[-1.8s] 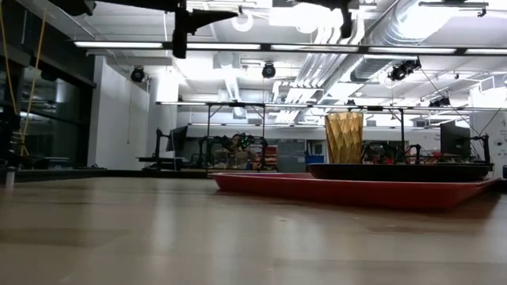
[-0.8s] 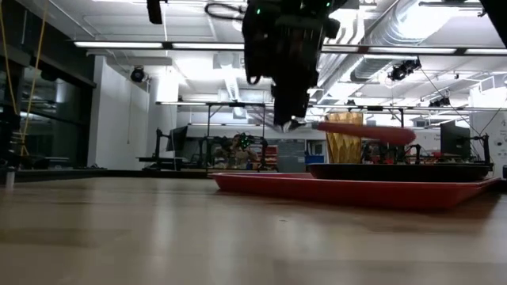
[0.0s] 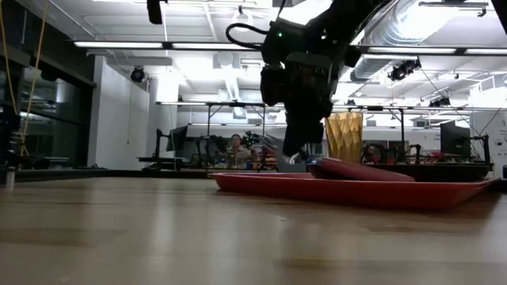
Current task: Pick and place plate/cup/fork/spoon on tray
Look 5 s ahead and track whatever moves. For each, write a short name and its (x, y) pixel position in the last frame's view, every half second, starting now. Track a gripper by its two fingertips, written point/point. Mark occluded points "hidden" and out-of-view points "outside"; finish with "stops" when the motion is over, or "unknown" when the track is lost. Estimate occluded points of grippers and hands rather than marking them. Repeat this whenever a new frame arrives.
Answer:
fork with red handle: (341, 165) (339, 171) (337, 177) (335, 181) stops
robot's right gripper: (285, 152)/(285, 152) (288, 161)/(288, 161) (287, 163)/(287, 163) (290, 178)/(290, 178) (288, 177)/(290, 179) (285, 175)/(292, 180) (272, 162)/(279, 166) (300, 114)/(305, 120) (352, 42)/(355, 60) (358, 31)/(360, 50) (361, 36)/(362, 55)

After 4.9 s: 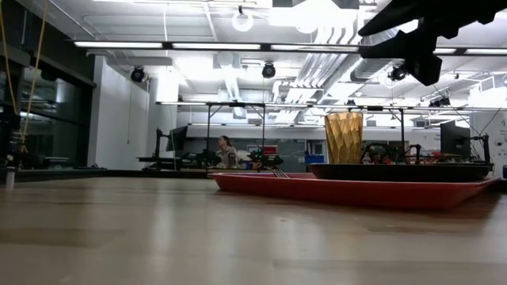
robot's left gripper: outside outside outside (21, 6)/(20, 6) outside outside outside outside outside outside outside
robot's right gripper: (360, 35)/(361, 54) (362, 37)/(364, 56) (362, 37)/(364, 57) (356, 26)/(358, 46) outside outside outside/(309, 15) outside/(294, 13) outside/(294, 14) outside/(294, 18) (295, 5)/(294, 23)

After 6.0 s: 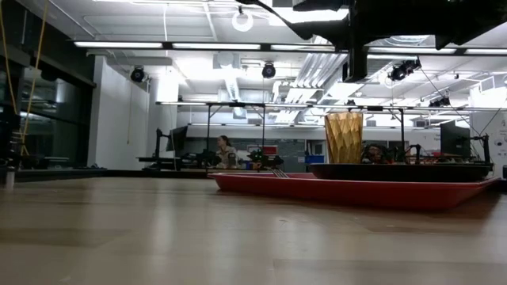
metal spoon: (273, 12) (281, 10) (296, 4) (293, 6) (292, 6) (290, 9) (329, 37) (329, 41) (310, 31) (273, 1) hidden
robot's left gripper: outside outside outside outside outside outside outside outside outside (203, 2)/outside outside
robot's right gripper: (295, 9)/(294, 23) (294, 18)/(294, 19) (294, 11)/(294, 20) (295, 2)/(293, 24) (294, 14)/(294, 16) (298, 13)/(298, 14) (342, 31)/(342, 31) (359, 40)/(359, 40) (338, 14)/(338, 14) outside outside

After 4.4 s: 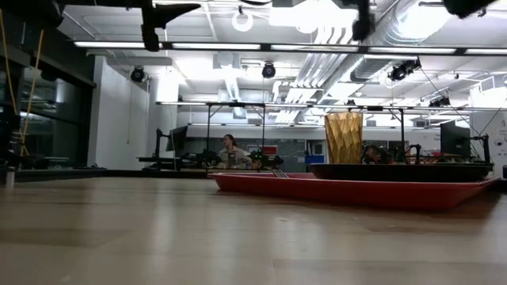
metal spoon: (273, 1) hidden hidden hidden hidden hidden (317, 113) (318, 165) (320, 177) hidden hidden
robot's left gripper: (200, 1)/outside outside outside outside outside (211, 3)/(211, 3) (278, 90)/(278, 90) (277, 139)/(277, 139) (277, 169)/(279, 168) (266, 178)/(275, 172) (266, 176)/(282, 164)

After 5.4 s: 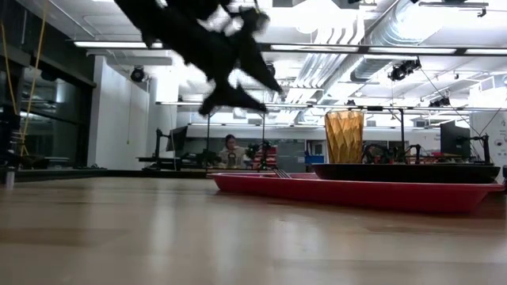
robot's left gripper: (271, 116)/(284, 99) outside outside outside outside outside outside (122, 6)/(122, 6) (117, 23)/(117, 23) (127, 48)/(127, 48) (125, 62)/(125, 62)
robot's right gripper: outside/(347, 1) outside/(348, 3) outside outside outside outside outside outside outside outside outside

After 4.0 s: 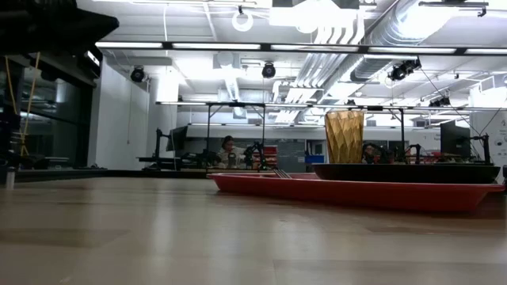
robot's left gripper: (117, 23)/(117, 23) (127, 48)/(127, 48) (125, 62)/(125, 62) stops
robot's right gripper: outside outside outside outside outside (402, 27)/(402, 27) (404, 39)/(404, 39) (404, 66)/(404, 66) stops

